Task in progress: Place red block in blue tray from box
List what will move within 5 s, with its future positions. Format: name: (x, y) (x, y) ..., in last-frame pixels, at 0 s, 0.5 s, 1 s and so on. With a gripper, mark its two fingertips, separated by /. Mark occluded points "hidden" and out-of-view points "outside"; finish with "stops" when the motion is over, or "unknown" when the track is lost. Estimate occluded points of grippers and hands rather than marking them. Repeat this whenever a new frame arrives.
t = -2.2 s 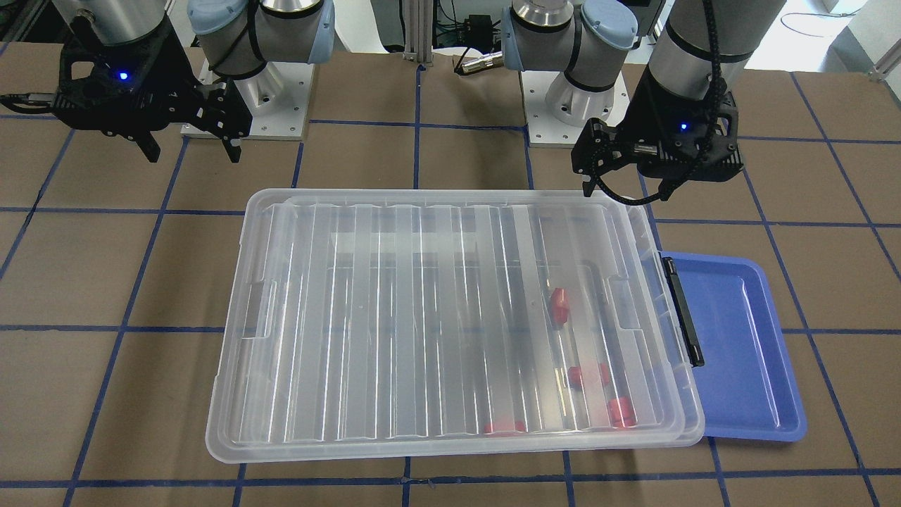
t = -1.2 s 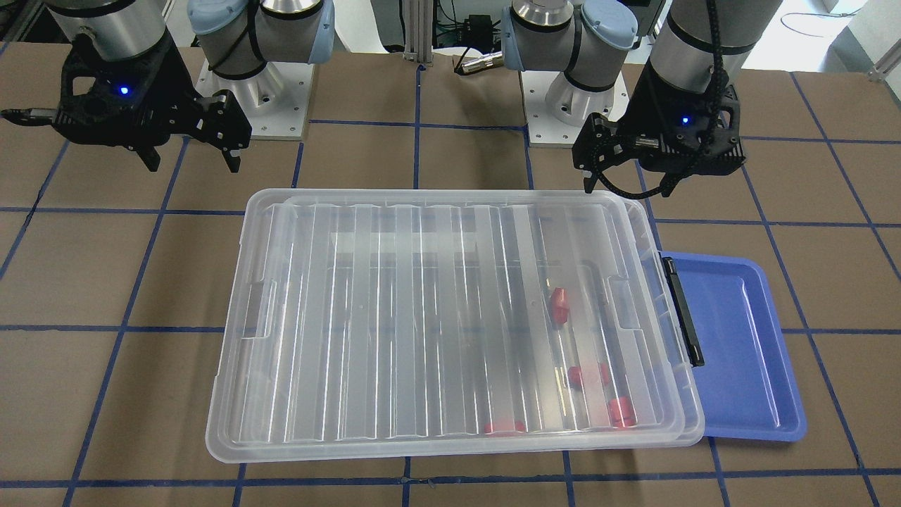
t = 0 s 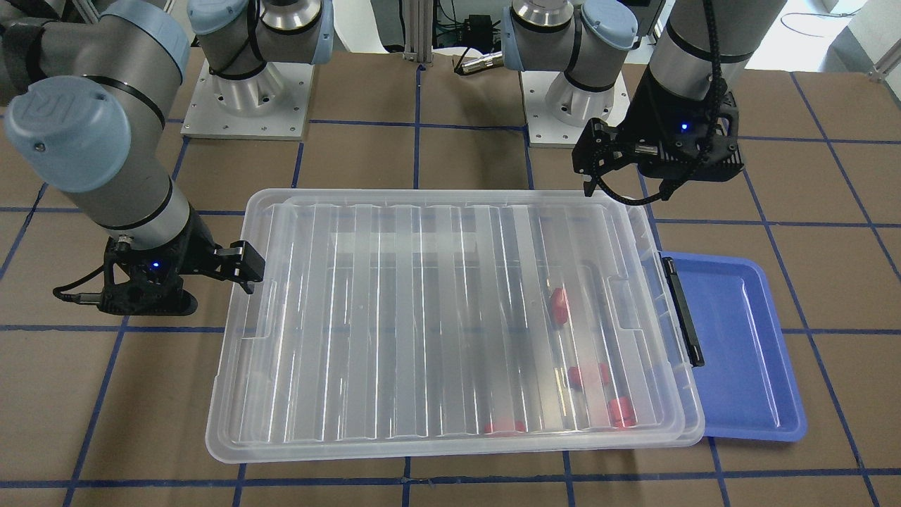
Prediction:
clear plastic box lid: (450, 321) (450, 321) (449, 321) (425, 322) (402, 322) (377, 322) (351, 322) (326, 321) (311, 321) (304, 320) (300, 320)
robot's right gripper: (249, 287)/(183, 287) (252, 296)/(187, 295) (250, 299)/(186, 298) (236, 301)/(170, 299) (203, 304)/(137, 299) (177, 304)/(110, 301) (155, 304)/(87, 301) (120, 300)/(51, 298) (104, 297)/(33, 296) (98, 288)/(25, 286) (88, 239)/(12, 235)

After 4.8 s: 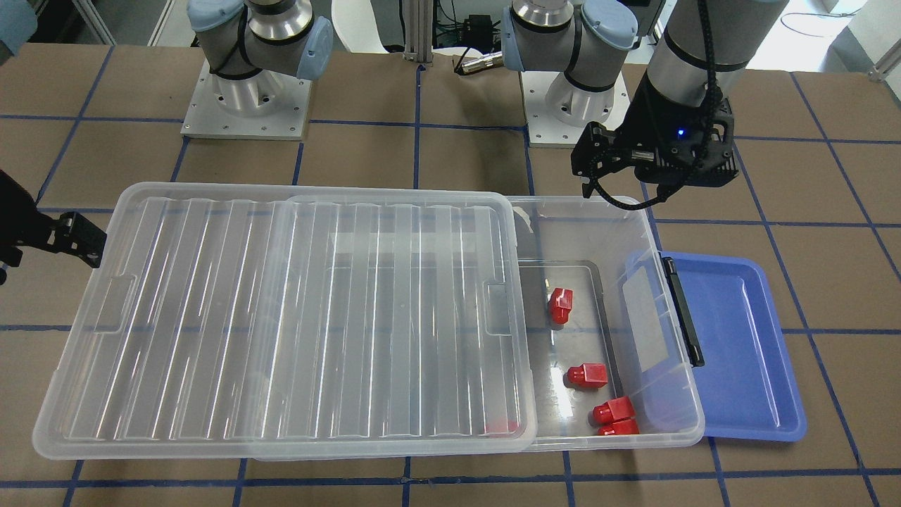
red block: (560, 304) (560, 304) (560, 304) (560, 304) (560, 304) (560, 304) (560, 304) (560, 304) (560, 303) (560, 301) (617, 290)
robot's left gripper: (656, 196)/(589, 192) (638, 233)/(577, 228) (618, 264)/(562, 258) (608, 274)/(554, 267) (596, 285)/(544, 277) (593, 289)/(542, 283) (589, 298)/(540, 292) (586, 301)/(538, 296) (579, 303)/(539, 300) (566, 298)/(549, 298) (581, 274)/(562, 274)
robot's right gripper: (95, 262)/(20, 260) (88, 213)/(11, 209) (91, 213)/(17, 209) (82, 217)/(8, 211) (81, 220)/(6, 214) (80, 220)/(6, 214) (81, 219)/(7, 214) (83, 220)/(9, 214) (84, 220)/(11, 214) stops

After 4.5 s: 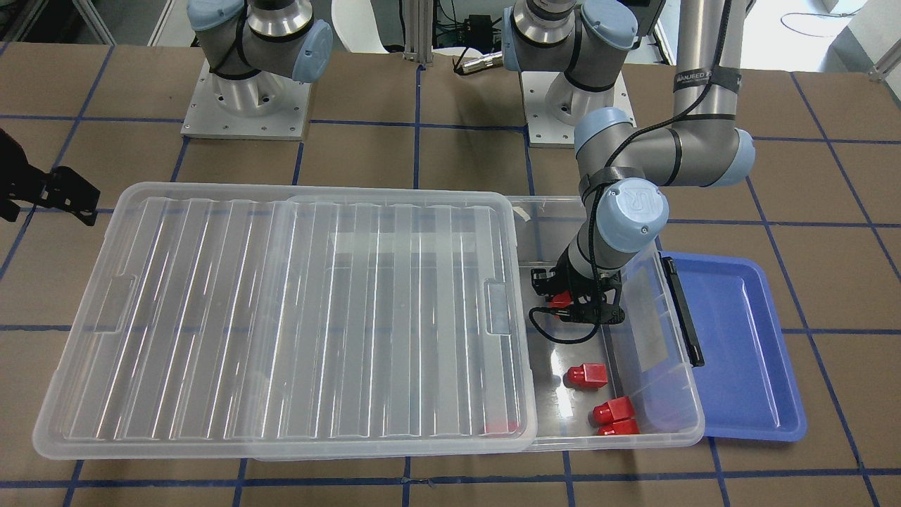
clear plastic box lid: (300, 320) (300, 320) (300, 320) (301, 320) (304, 320) (307, 321) (324, 322) (356, 324) (391, 323) (417, 322) (435, 321)
red block: (560, 301) (620, 290) (679, 278) (724, 276) (727, 303) (731, 329) (729, 344) stops
robot's left gripper: (566, 298)/(549, 297) (582, 273)/(563, 273) (644, 252)/(622, 251) (737, 267)/(716, 264) (755, 315)/(737, 311) (741, 332)/(724, 327) (745, 343)/(716, 334) (764, 335)/(720, 323) (775, 304)/(727, 291) (737, 262)/(680, 251) (668, 232)/(608, 230)
robot's right gripper: (90, 219)/(18, 214) (90, 219)/(18, 214) (73, 221)/outside (60, 248)/outside (68, 276)/outside (88, 281)/(20, 281) (104, 286)/(39, 286) (141, 293)/(78, 290) (175, 296)/(113, 290) (206, 296)/(144, 289) (220, 296)/(159, 288)

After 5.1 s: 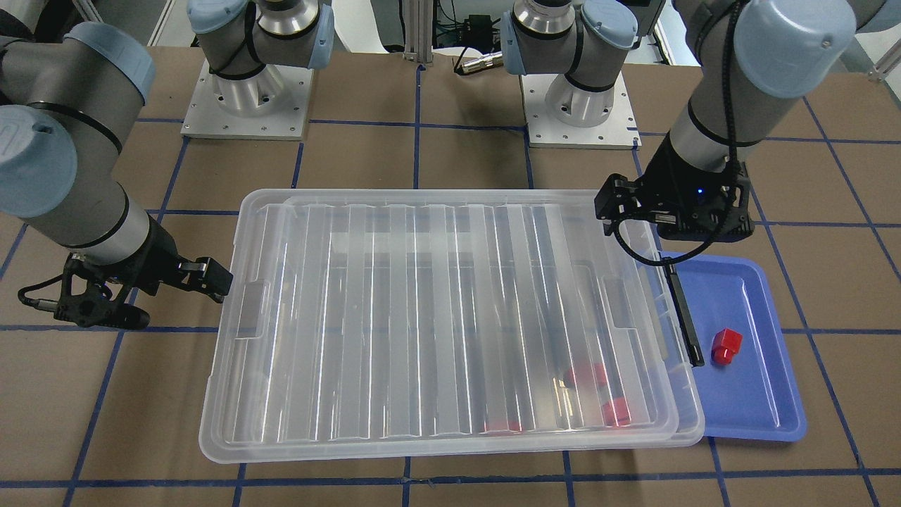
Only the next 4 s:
robot's left gripper: (661, 230)/(601, 229) (653, 208)/(588, 209) (651, 203)/(585, 203) (654, 200)/(587, 201) (654, 201)/(587, 202) (657, 197)/(590, 198) stops
robot's right gripper: (222, 296)/(161, 288) (229, 296)/(168, 288) (227, 296)/(166, 287) (224, 243)/(156, 236) (223, 181)/(152, 173) (236, 179)/(165, 173) stops

